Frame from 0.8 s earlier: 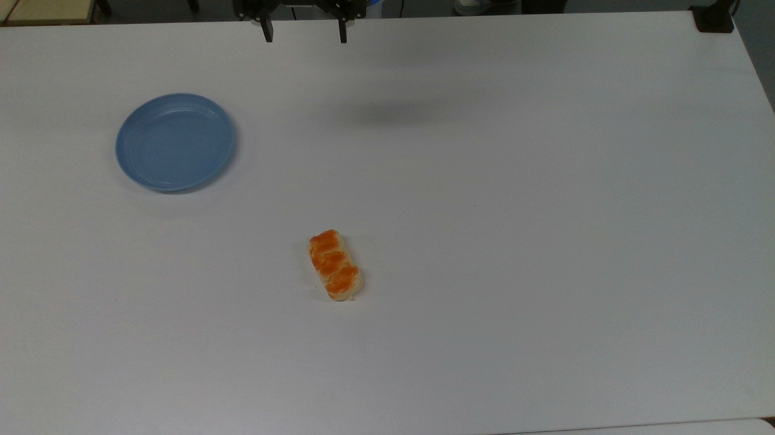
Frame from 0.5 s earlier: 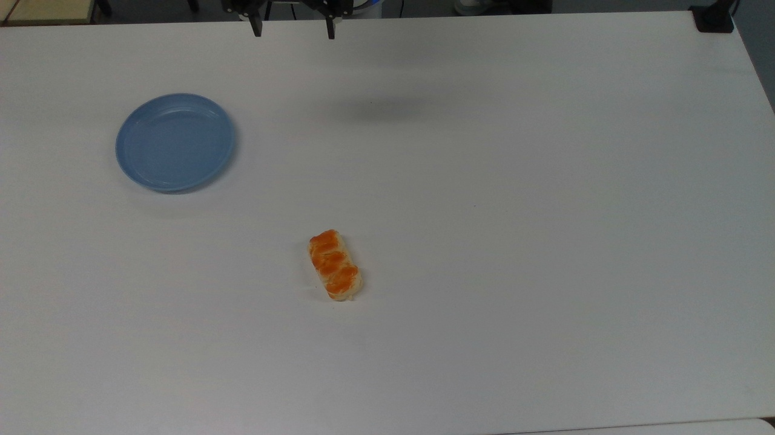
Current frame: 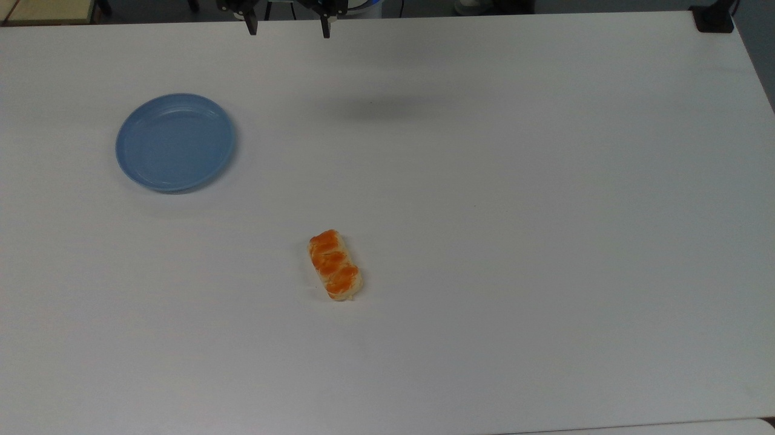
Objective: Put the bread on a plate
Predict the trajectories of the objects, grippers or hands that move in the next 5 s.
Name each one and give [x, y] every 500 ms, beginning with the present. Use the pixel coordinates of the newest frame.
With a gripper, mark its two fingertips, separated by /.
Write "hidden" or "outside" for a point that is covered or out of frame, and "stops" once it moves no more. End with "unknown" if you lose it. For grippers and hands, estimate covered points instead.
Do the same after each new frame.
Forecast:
toasted bread roll: [335, 265] [335, 265] [335, 265] [335, 265] [335, 265] [335, 265] [334, 266] [338, 273] [312, 258] [239, 194] [190, 149]
black two-finger gripper: [253, 34]/[327, 37] [255, 37]/[329, 39] [263, 66]/[335, 64] [264, 160]/[333, 151] [271, 223]/[337, 213] [294, 262]/[353, 251] [294, 271]/[352, 259] [320, 273]/[350, 266] [297, 254]/[327, 249] [225, 188]/[255, 188] [175, 140]/[207, 143]

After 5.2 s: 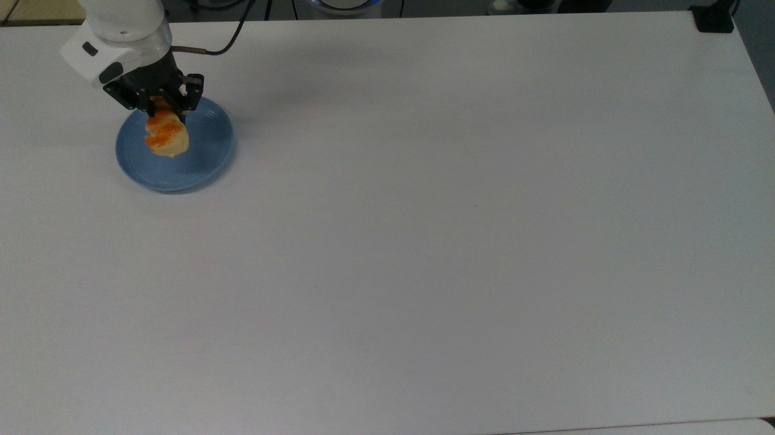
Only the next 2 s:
toasted bread roll: [166, 127] [179, 140] [192, 137] stops
black two-finger gripper: [151, 117]/[184, 122] [149, 130]/[196, 132] [133, 118]/[192, 120] [181, 67]/[252, 75] [261, 48]/[336, 56]

